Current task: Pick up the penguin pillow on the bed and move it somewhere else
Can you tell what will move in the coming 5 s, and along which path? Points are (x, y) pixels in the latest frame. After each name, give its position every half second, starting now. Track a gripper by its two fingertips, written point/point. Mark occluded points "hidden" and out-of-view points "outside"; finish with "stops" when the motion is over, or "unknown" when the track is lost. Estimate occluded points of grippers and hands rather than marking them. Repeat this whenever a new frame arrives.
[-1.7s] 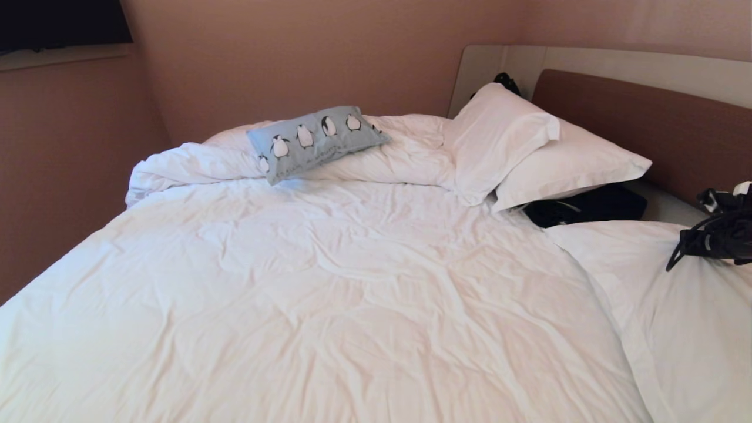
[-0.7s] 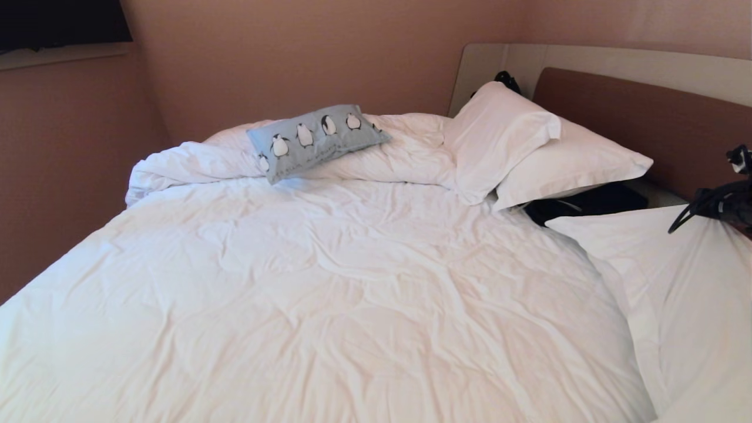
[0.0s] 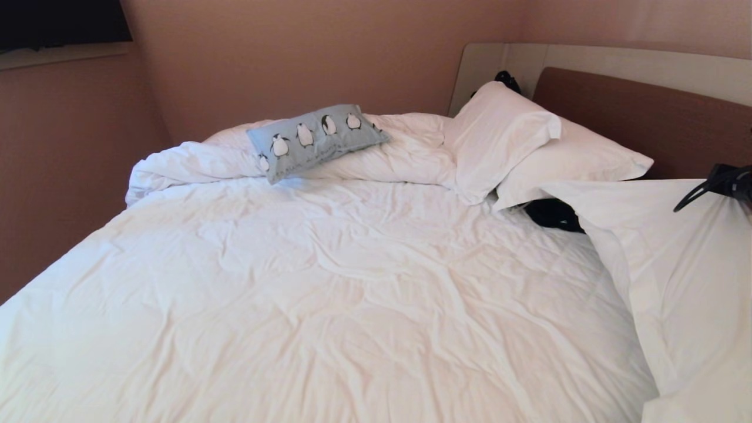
white pillow: (684, 284) (684, 281) (682, 278) (678, 283) (674, 293) (674, 294) (673, 296) (672, 295) (661, 307) stops
robot's right gripper: (709, 167)/(709, 167) (713, 161)/(713, 162) (721, 149)/(721, 150) (713, 147)/(713, 147) (688, 169)/(688, 169) (685, 180)/(686, 180) (692, 179)/(693, 179) (694, 172)/(694, 172) (679, 170)/(712, 171) (723, 145)/outside outside

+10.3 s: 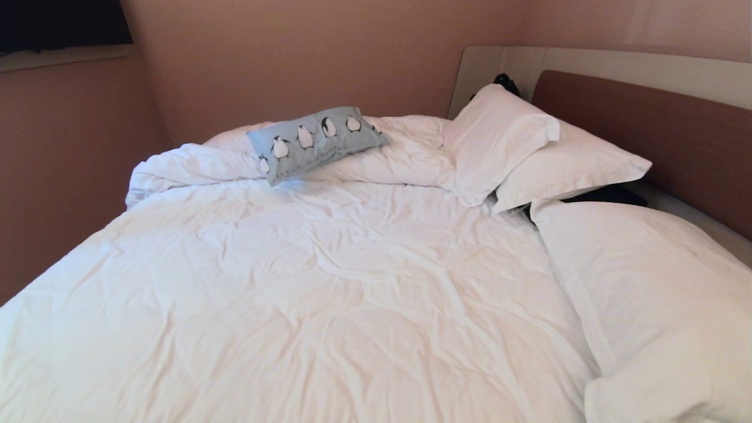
white pillow: (659, 309) (665, 306) (668, 305) (672, 305) (676, 304) (678, 302) (679, 301) (676, 306) stops
robot's right gripper: outside outside outside outside outside outside outside outside outside outside (692, 188)/(692, 188)

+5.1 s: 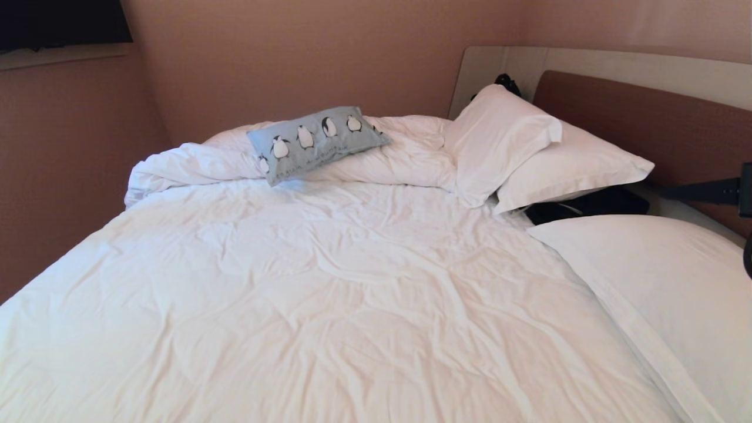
robot's right gripper: (660, 185)/(660, 185) (694, 180)/(694, 180) outside outside stops

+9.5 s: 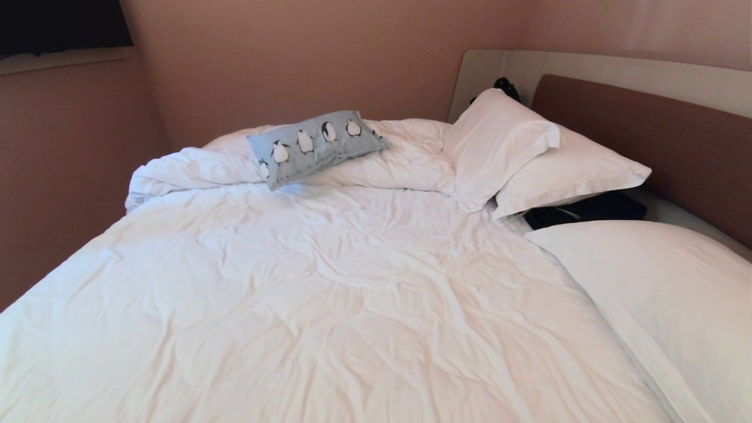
robot's right gripper: outside outside outside (712, 204)/(712, 204) (677, 212)/(677, 212) (689, 234)/(689, 234) (685, 251)/(685, 251) (712, 233)/(712, 233) (746, 169)/(746, 169) (735, 183)/(735, 183) (717, 258)/(717, 258)

